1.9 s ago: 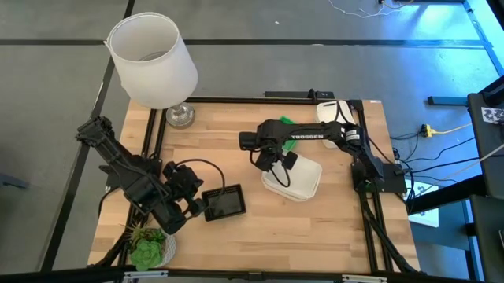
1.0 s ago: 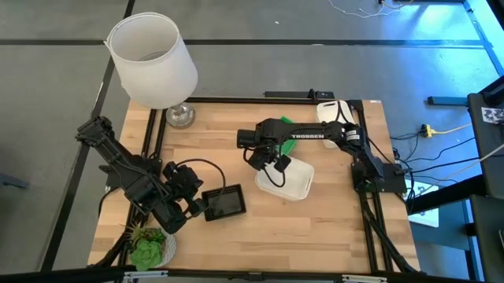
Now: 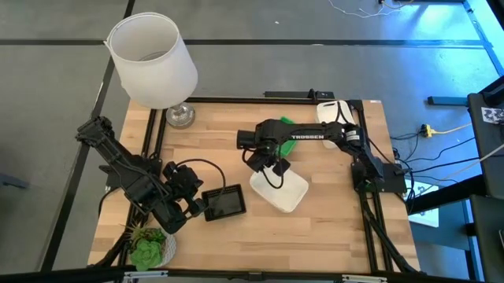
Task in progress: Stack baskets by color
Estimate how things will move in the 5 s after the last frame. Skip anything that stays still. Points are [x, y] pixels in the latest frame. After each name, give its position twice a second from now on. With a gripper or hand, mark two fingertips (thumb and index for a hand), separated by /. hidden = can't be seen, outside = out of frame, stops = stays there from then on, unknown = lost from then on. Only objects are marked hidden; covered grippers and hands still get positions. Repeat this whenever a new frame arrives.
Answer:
robot's right gripper: [266, 165]/[263, 163] [276, 166]/[274, 164] [299, 164]/[297, 161] [320, 139]/[322, 136] [324, 136]/[325, 135] [323, 130]/[326, 127] [321, 126]/[327, 123] [318, 120]/[324, 119] [321, 120]/[327, 119] [319, 121]/[325, 120] [318, 126]/[323, 124]

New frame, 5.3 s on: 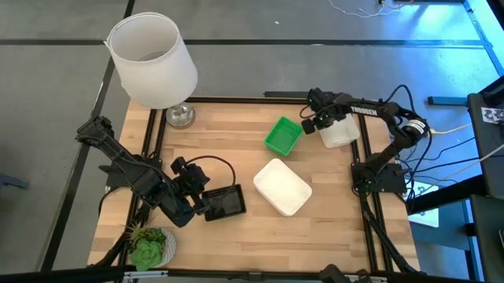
white plastic basket: [283, 187] [283, 187] [283, 187] [283, 187] [283, 187] [287, 185] [293, 181] [296, 179] stops
white plastic basket: [338, 123] [342, 119] [340, 128] [317, 155] [297, 173] [298, 174] [302, 172] [303, 173] [299, 176] stops
robot's right gripper: [320, 125]/[320, 125] [324, 124]/[324, 124] [318, 131]/[318, 131] [293, 166]/[293, 166] [274, 185]/[274, 185] [274, 188]/[274, 188] [282, 183]/[282, 183] [285, 183]/[286, 182] [280, 186]/[284, 183] [284, 177]/[287, 173] [292, 174]/[294, 168]

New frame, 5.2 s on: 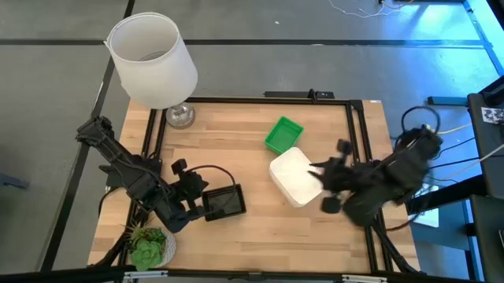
robot's left gripper: [210, 184]/[210, 184] [209, 182]/[209, 182] [204, 179]/[204, 179] [203, 177]/[203, 177] [196, 185]/[196, 185] [194, 212]/[194, 212] [206, 202]/[206, 202] [219, 182]/[219, 182] [220, 175]/[220, 175] stops
robot's right gripper: [306, 171]/[308, 165] [337, 167]/[337, 166] [349, 166]/[349, 166] [345, 172]/[345, 172] [367, 186]/[367, 186] [371, 183]/[371, 183] [369, 176]/[369, 176] [370, 149]/[370, 149] [363, 150]/[363, 150] [363, 150]/[363, 150] [384, 167]/[384, 167]

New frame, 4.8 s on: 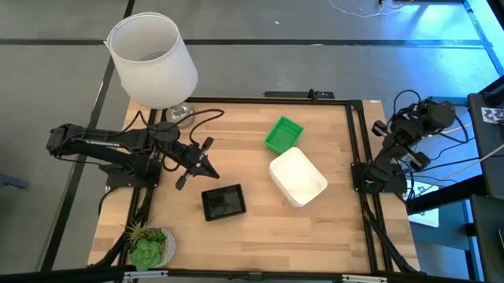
robot's left gripper: [219, 176]/[219, 176] [220, 176]/[220, 176] [221, 174]/[221, 174] [221, 176]/[221, 176] [204, 176]/[204, 176] stops
robot's right gripper: [373, 159]/[373, 159] [374, 176]/[374, 176] [343, 184]/[343, 184] [332, 189]/[332, 189] stops

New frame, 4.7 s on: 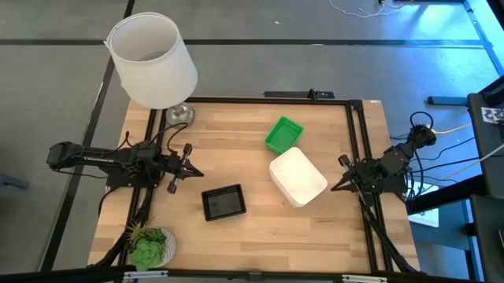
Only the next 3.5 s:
human hand: outside outside [71, 119]/[77, 128] [113, 69]/[120, 85] outside outside outside outside

